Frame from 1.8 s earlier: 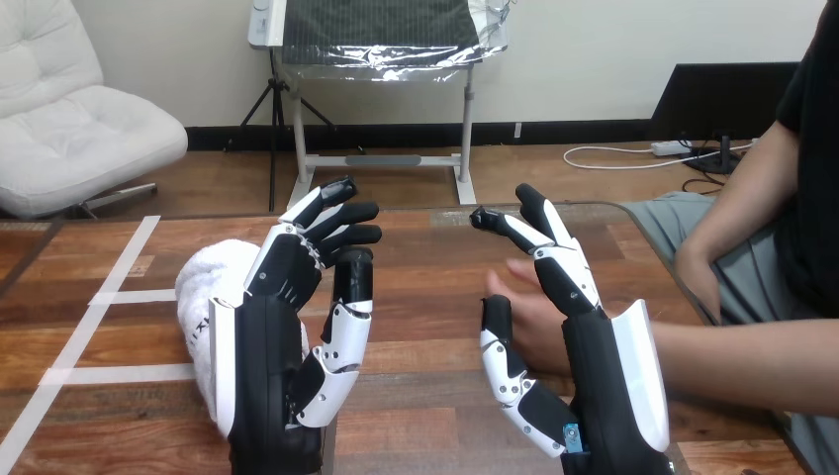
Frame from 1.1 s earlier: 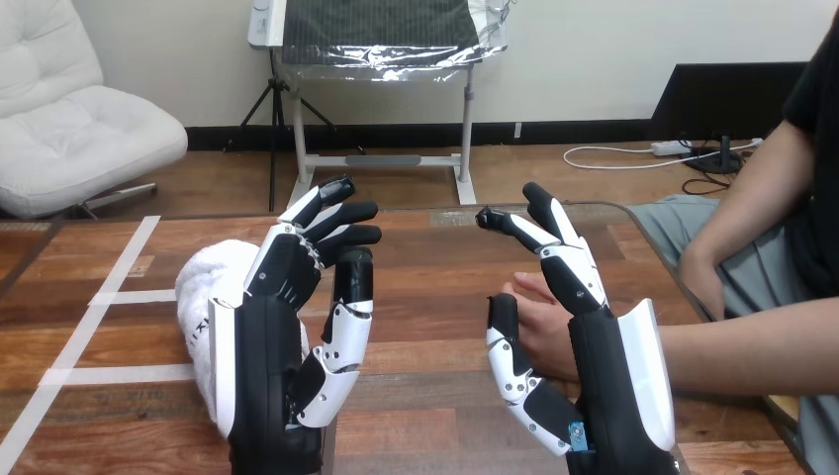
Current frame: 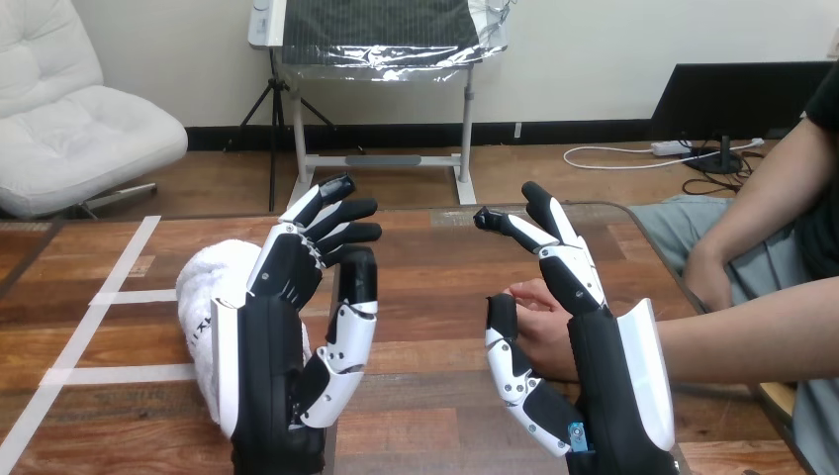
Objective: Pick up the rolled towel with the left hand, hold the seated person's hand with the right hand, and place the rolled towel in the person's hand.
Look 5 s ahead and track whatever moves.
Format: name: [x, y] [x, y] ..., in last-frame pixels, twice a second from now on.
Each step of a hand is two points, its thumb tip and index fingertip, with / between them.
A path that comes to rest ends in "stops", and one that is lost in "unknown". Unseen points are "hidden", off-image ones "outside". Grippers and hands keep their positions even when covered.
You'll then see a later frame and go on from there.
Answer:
rolled white towel: [244, 332] [244, 332] [249, 331] [249, 331] [249, 331] [249, 331] [249, 331] [249, 331] [251, 331] [254, 338] [253, 348]
left robot hand: [359, 251]/[349, 181] [401, 277]/[350, 185] [363, 316]/[287, 213] [336, 292]/[248, 199] [309, 269]/[208, 185] [299, 254]/[196, 183] [315, 254]/[222, 197] [330, 254]/[242, 210] [342, 245]/[250, 213] [351, 232]/[256, 220] [355, 242]/[260, 246]
right robot hand: [501, 298]/[477, 217] [505, 298]/[481, 217] [503, 298]/[481, 217] [503, 298]/[481, 217] [502, 298]/[481, 217] [501, 299]/[481, 217] [498, 301]/[479, 218] [495, 303]/[478, 220] [491, 307]/[476, 220] [487, 311]/[474, 221] [486, 313]/[473, 222]

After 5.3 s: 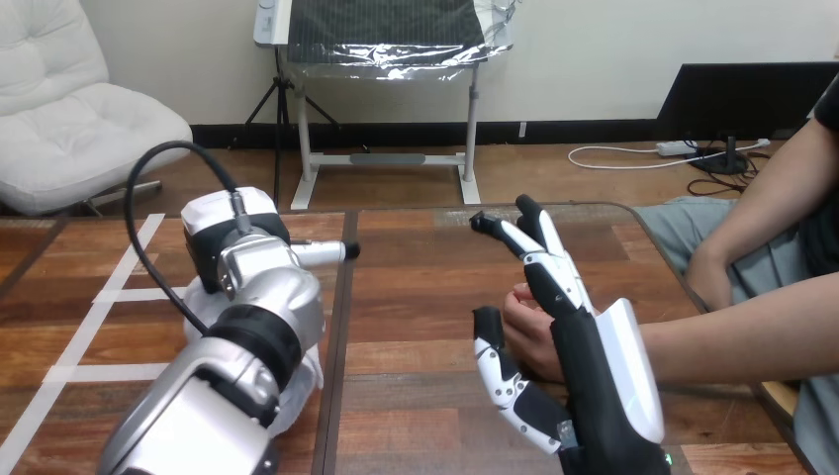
rolled white towel: [252, 350] [245, 349] [241, 348] [237, 342] [240, 333] [237, 330] [236, 327] [236, 322] stops
left robot hand: [357, 249]/[262, 260] [354, 282]/[260, 283] [357, 300]/[260, 294] [337, 273]/[249, 270] [338, 258]/[244, 247] [342, 264]/[244, 242] [335, 272]/[236, 249] [322, 288]/[223, 263] [314, 305]/[214, 277] [321, 303]/[216, 272] [330, 296]/[219, 250]
right robot hand: [486, 311]/[473, 220] [490, 309]/[476, 219] [489, 312]/[475, 223] [485, 315]/[472, 227] [484, 315]/[471, 227] [484, 315]/[469, 229] [484, 315]/[468, 230] [483, 315]/[468, 231] stops

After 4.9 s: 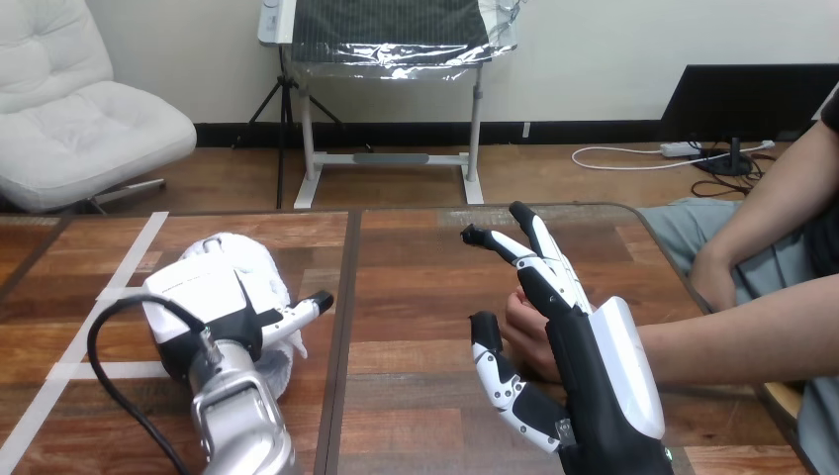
rolled white towel: [236, 319] [236, 319] [236, 319] [236, 319] [236, 319] [234, 315] [234, 308] [239, 302] [252, 298] [265, 295] [274, 295]
left robot hand: [329, 299]/[220, 258] [328, 282]/[206, 228] [310, 272]/[179, 226] [290, 283]/[159, 248] [280, 303]/[154, 282] [275, 305]/[158, 294] [277, 295]/[171, 292] [289, 284]/[191, 286] [303, 272]/[215, 276] [310, 280]/[231, 269] [311, 294]/[245, 265]

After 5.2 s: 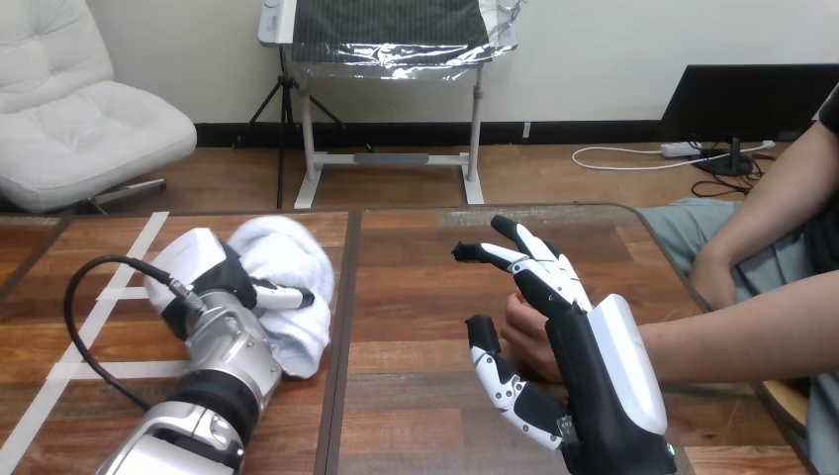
rolled white towel: [278, 295] [285, 295] [294, 294] [307, 296] [316, 303] [338, 305] [360, 292] [383, 257] [362, 213] [353, 210] [359, 228]
left robot hand: [311, 298]/[252, 262] [312, 303]/[263, 262] [316, 307]/[274, 263] [330, 306]/[287, 270] [338, 315]/[295, 285] [357, 322]/[309, 289] [377, 319]/[324, 280] [400, 300]/[340, 252] [383, 274]/[316, 217] [376, 279]/[309, 218] [380, 294]/[314, 234]
right robot hand: [478, 319]/[455, 251] [481, 319]/[458, 253] [484, 319]/[460, 255] [483, 320]/[459, 256] [482, 322]/[458, 259] [482, 323]/[458, 260] [483, 324]/[461, 259] [485, 324]/[465, 255] [499, 324]/[497, 239] [541, 335]/[552, 224] [600, 354]/[603, 221]

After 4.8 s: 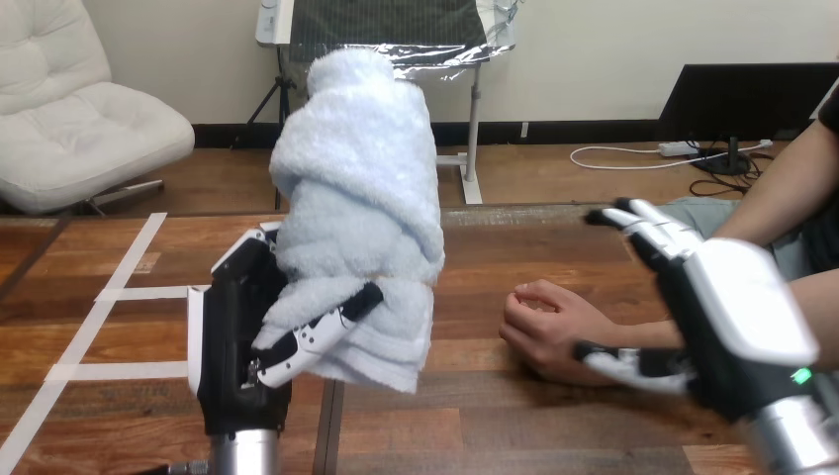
right robot hand: [577, 349]/[587, 217] [634, 362]/[625, 227] [660, 386]/[634, 264] [676, 416]/[637, 301] [681, 428]/[631, 314] [682, 433]/[625, 321] [679, 434]/[628, 323] [676, 431]/[630, 323] [677, 428]/[635, 325] [680, 421]/[647, 327] [683, 412]/[657, 329]

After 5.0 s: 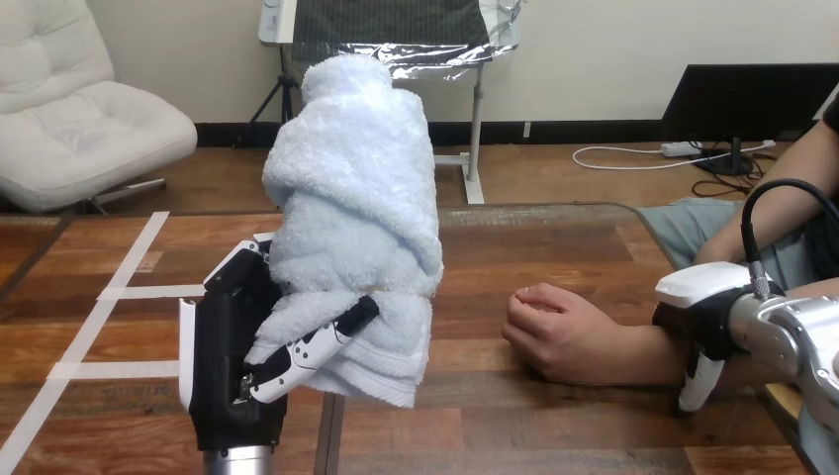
rolled white towel: [351, 232] [351, 232] [346, 232] [342, 231] [348, 234] [360, 247] [391, 289] [416, 341] [419, 345] [428, 345] [440, 348]
left robot hand: [372, 304]/[305, 240] [372, 304]/[305, 240] [367, 302]/[300, 240] [366, 302]/[298, 240] [369, 304]/[303, 242] [381, 311]/[318, 250] [410, 336]/[356, 278] [430, 372]/[384, 316] [433, 372]/[391, 315] [443, 371]/[401, 313] [456, 370]/[414, 315]
right robot hand: [683, 412]/[657, 329] [684, 405]/[662, 328] [682, 403]/[659, 327] [674, 398]/[655, 323] [671, 398]/[660, 318] [675, 398]/[669, 312] [671, 382]/[672, 294] [667, 361]/[672, 271] [665, 350]/[677, 261] stops
human hand on the left: [518, 291]/[507, 308] [519, 290]/[509, 307] [518, 290]/[507, 307] [516, 289]/[506, 306] [525, 286]/[513, 303] [528, 283]/[512, 300] [529, 254]/[495, 272] [523, 211]/[490, 233] [490, 191]/[470, 241] [472, 197]/[457, 247] [468, 198]/[451, 247]

